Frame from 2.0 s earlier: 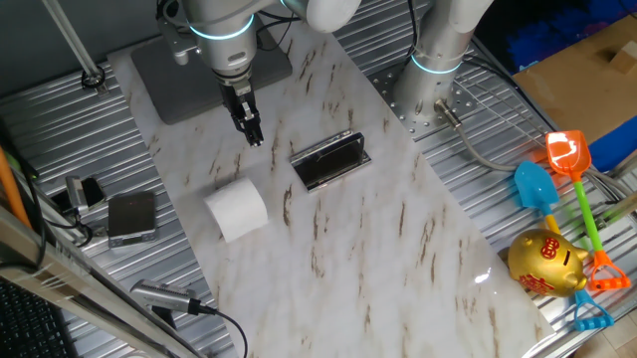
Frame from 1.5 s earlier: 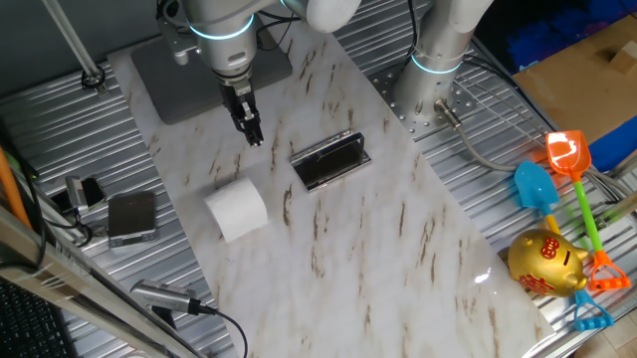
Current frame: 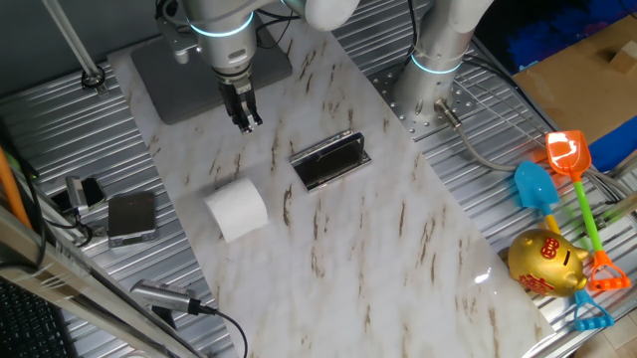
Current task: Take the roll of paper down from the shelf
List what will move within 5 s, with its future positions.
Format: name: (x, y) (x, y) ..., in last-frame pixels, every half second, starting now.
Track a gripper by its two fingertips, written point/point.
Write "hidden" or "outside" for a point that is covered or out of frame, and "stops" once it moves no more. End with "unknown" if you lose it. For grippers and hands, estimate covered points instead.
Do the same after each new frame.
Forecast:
gripper: (246, 132)/(246, 132) (246, 132)/(246, 132) (246, 132)/(246, 132) (248, 131)/(248, 131) (248, 131)/(248, 131) (243, 134)/(243, 134) (225, 141)/(225, 141) (205, 154)/(205, 154) (197, 168)/(197, 168) (200, 178)/(200, 178) (196, 183)/(196, 183)

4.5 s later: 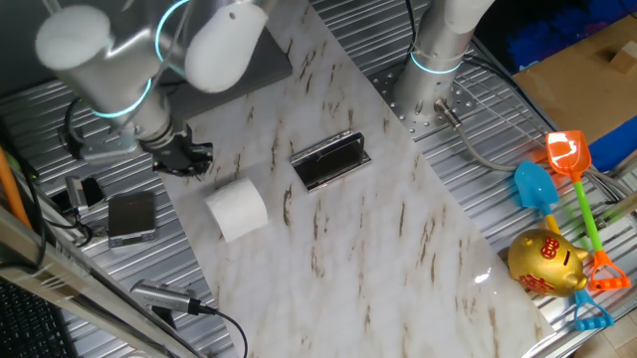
gripper: (200, 178)/(200, 178) (196, 183)/(196, 183) (200, 188)/(189, 191) (203, 190)/(191, 193) (203, 191)/(191, 193) (203, 191)/(191, 193) (203, 190)/(191, 193) (213, 190)/(196, 193) (217, 186)/(200, 189) stops

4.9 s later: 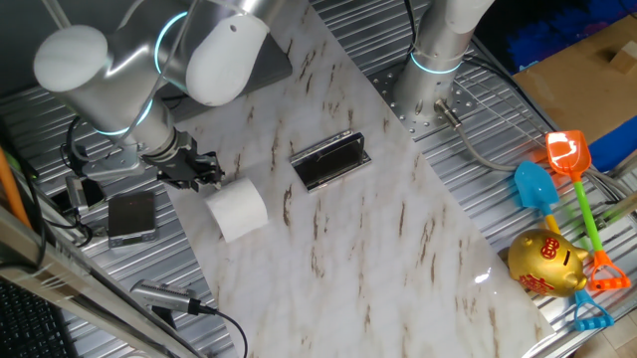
gripper: (217, 185)/(200, 188) (217, 184)/(200, 187) (217, 183)/(200, 188) (217, 183)/(200, 188) (215, 186)/(199, 193) (220, 193)/(204, 200) (222, 196)/(206, 204) (224, 198)/(208, 206) (229, 197)/(205, 209) (230, 198)/(213, 206) (229, 200)/(213, 207)

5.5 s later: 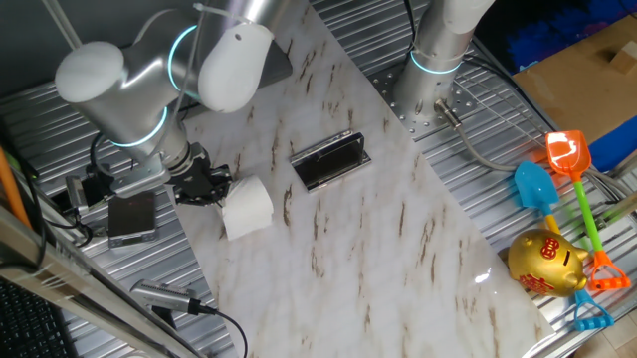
gripper: (223, 203)/(220, 204) (222, 203)/(222, 203) (223, 201)/(219, 203) (223, 192)/(205, 198) (229, 173)/(185, 173) (229, 171)/(190, 152) (229, 180)/(202, 151) (232, 190)/(208, 158) stops

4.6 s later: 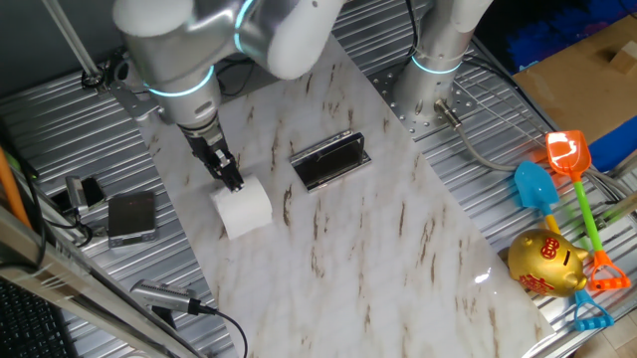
gripper: (234, 189)/(207, 158) (232, 190)/(209, 157) (232, 190)/(208, 158) (232, 189)/(208, 158) (232, 190)/(208, 158) (232, 190)/(209, 157) (232, 190)/(209, 157) (231, 190)/(209, 157) (231, 190)/(209, 157) (236, 190)/(216, 157) (236, 201)/(218, 167)

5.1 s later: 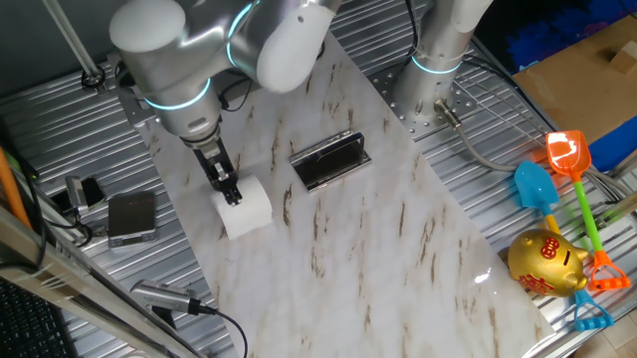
white paper roll: (241, 207) (241, 207) (241, 207) (241, 207) (241, 208) (241, 209) (242, 210) (242, 207) (245, 204) (256, 197) (266, 189)
gripper: (236, 202)/(218, 168) (236, 207)/(218, 174) (240, 210)/(222, 177) (245, 211)/(227, 179) (249, 213)/(230, 181) (249, 215)/(231, 183) (249, 214)/(232, 185) (247, 210)/(233, 185) (250, 207)/(236, 183) (262, 201)/(247, 177) (273, 191)/(257, 168)

